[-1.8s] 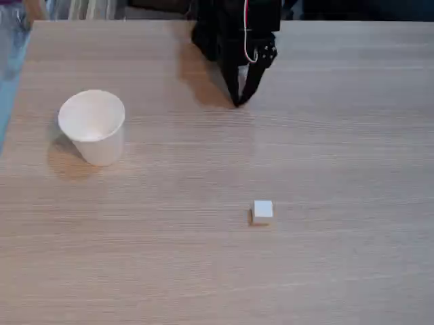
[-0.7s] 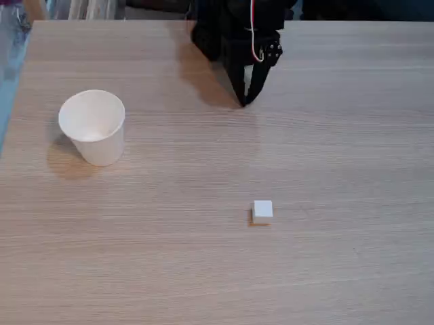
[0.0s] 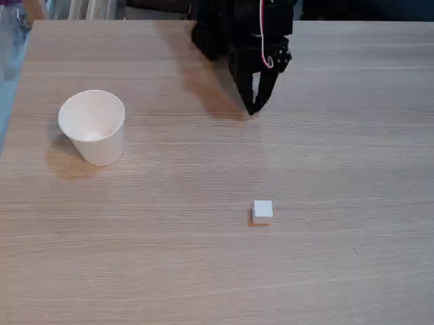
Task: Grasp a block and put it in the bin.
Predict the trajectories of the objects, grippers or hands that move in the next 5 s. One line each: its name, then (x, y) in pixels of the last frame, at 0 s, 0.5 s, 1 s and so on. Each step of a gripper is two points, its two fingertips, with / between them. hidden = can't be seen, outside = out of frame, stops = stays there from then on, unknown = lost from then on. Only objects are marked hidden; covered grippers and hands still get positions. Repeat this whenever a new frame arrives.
gripper: (254, 114)/(254, 114) (271, 129)/(271, 129) (277, 148)/(277, 148) (285, 169)/(285, 169) (278, 174)/(278, 174) (268, 189)/(268, 189) (267, 200)/(275, 201) (267, 205)/(296, 206) (258, 212)/(286, 213) (256, 210)/(284, 211) (252, 207)/(279, 209)

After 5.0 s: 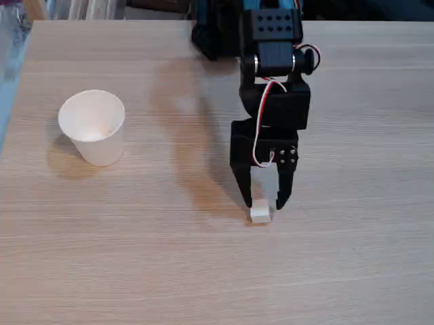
small white block: (260, 211) (261, 211) (263, 211) (264, 212) (260, 213) (259, 212) (242, 191) (212, 172) (135, 151) (88, 121) (96, 99)
gripper: (252, 207)/(279, 209) (253, 208)/(280, 209) (253, 211)/(280, 213) (251, 211)/(278, 213) (251, 211)/(266, 213) (250, 211)/(264, 211) (240, 194)/(254, 194) (205, 174)/(220, 175) (126, 153)/(142, 158) (74, 123)/(89, 131) (91, 95)/(105, 103)

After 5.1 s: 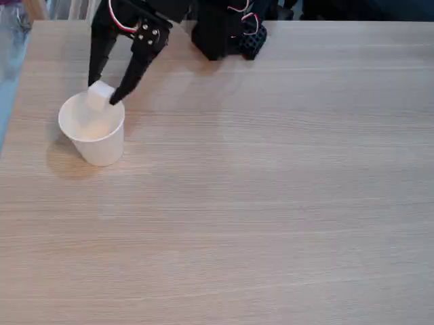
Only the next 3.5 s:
small white block: (100, 95) (96, 104) hidden hidden hidden hidden hidden hidden
gripper: (94, 95)/(107, 103) (93, 105)/(105, 113) (83, 105)/(105, 119) (82, 105)/(107, 120) (103, 118)/(106, 120) (198, 138)/(198, 138) (233, 130)/(234, 130) (238, 114)/(239, 114)

